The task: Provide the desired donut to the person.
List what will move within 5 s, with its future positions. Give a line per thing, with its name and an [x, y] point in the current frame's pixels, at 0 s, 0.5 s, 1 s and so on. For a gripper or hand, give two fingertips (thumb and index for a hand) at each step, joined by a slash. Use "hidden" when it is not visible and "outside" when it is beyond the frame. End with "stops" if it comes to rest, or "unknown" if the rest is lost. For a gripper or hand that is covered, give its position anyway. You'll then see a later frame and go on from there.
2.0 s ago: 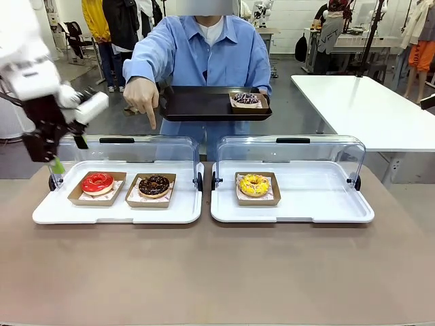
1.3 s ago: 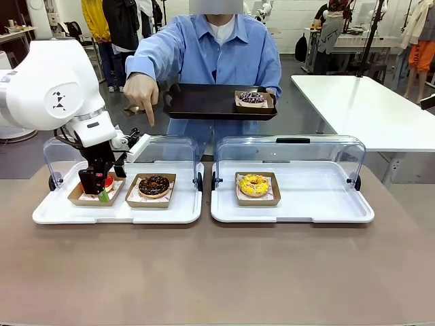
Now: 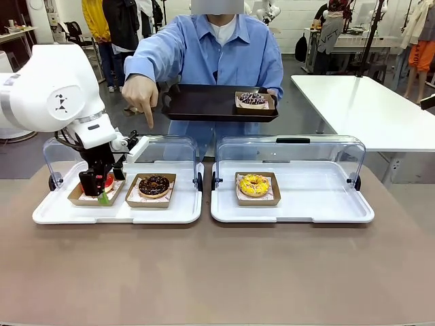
chocolate donut in cardboard box: [152, 190] [152, 190] [152, 190] [152, 190] [152, 190] [152, 190] [152, 190] [154, 189] [148, 180] [146, 149] [152, 131]
human hand on the left: [154, 107]/[152, 128] [155, 109]/[152, 131] [155, 111]/[152, 132] [154, 111]/[152, 132] [155, 111]/[152, 133] [155, 112]/[152, 133] [155, 112]/[152, 133] [155, 110]/[152, 131] [152, 103]/[150, 124] [149, 94]/[147, 110] [156, 91]/[150, 98]
robot's left gripper: [105, 202]/[121, 180] [117, 213]/[130, 191] [122, 212]/[135, 191] [123, 211]/[135, 190] [126, 212]/[135, 194] [129, 211]/[135, 198] [132, 206]/[134, 204] [134, 203]/[134, 202] [120, 190]/[120, 190] [117, 154]/[117, 154] [122, 138]/[122, 138]

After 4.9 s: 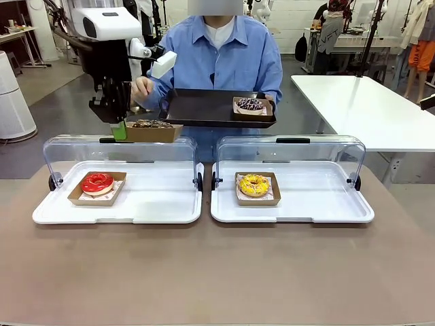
chocolate donut in cardboard box: [152, 131] [152, 132] [152, 132] [156, 127] [168, 115] [180, 103] [180, 110] [178, 114] [177, 113] stops
black serving tray: [217, 108] [215, 108] [214, 108] [211, 112] [209, 115] [206, 118] [205, 118] [205, 117] [204, 116] stops
human hand on the left: [151, 89]/[146, 94] [170, 96]/[163, 107] [166, 96]/[159, 107] [160, 99]/[152, 111] [157, 101]/[149, 114] [154, 103]/[146, 116] [152, 104]/[145, 118] [151, 104]/[144, 118] stops
human hand on the right: [266, 96]/[271, 105] [264, 96]/[269, 107] [264, 95]/[270, 107] [266, 97]/[273, 110] [266, 99]/[274, 112] [266, 101]/[274, 114] [265, 101]/[273, 114] [264, 100]/[272, 113] [264, 99]/[272, 112] stops
robot's left gripper: [122, 138]/[122, 137] [122, 138]/[122, 138] [122, 138]/[122, 137] [129, 124]/[130, 124] [155, 92]/[155, 91] [164, 102]/[164, 102] [159, 118]/[159, 117] [151, 119]/[161, 108] [151, 119]/[161, 109] [149, 119]/[160, 108] [136, 112]/[149, 104]

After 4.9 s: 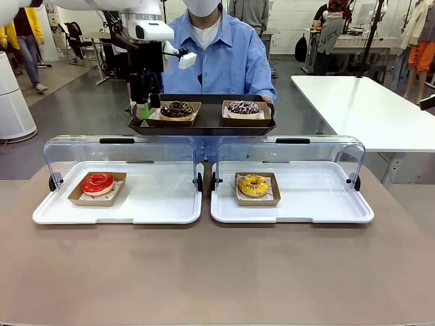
chocolate donut in cardboard box: [175, 113] [173, 113] [172, 113] [171, 112] [175, 111] [203, 107] [244, 103] [305, 101] [351, 104] [373, 111] [381, 117]
black serving tray: [202, 115] [201, 115] [200, 115] [198, 113] [203, 113] [226, 108] [263, 103] [311, 99] [343, 100] [361, 107] [368, 112]
white-sprinkled purple donut in cardboard box: [245, 112] [244, 112] [242, 111] [240, 111] [243, 111] [264, 105] [294, 98] [329, 90] [345, 90] [354, 97] [359, 102]
human hand on the left: [148, 103]/[141, 116] [148, 103]/[140, 116] [147, 102]/[139, 115] [147, 101]/[139, 114] [153, 99]/[145, 113] [174, 98]/[170, 111] [209, 98]/[211, 109] [270, 100]/[277, 110] [325, 106]/[333, 114] [359, 118]/[365, 123] [374, 124]/[380, 130]
human hand on the right: [262, 96]/[270, 111] [259, 97]/[268, 111] [258, 96]/[266, 110] [256, 95]/[264, 109] [258, 96]/[266, 109] [271, 92]/[278, 101] [290, 87]/[296, 92] [309, 82]/[315, 85] [317, 83]/[320, 87] [325, 90]/[327, 95] [329, 93]/[337, 99]
robot's left gripper: [142, 116]/[154, 106] [86, 104]/[106, 95] [68, 134]/[88, 116] [68, 131]/[89, 114] [61, 112]/[82, 98] [7, 94]/[27, 80] outside outside/[2, 104] stops

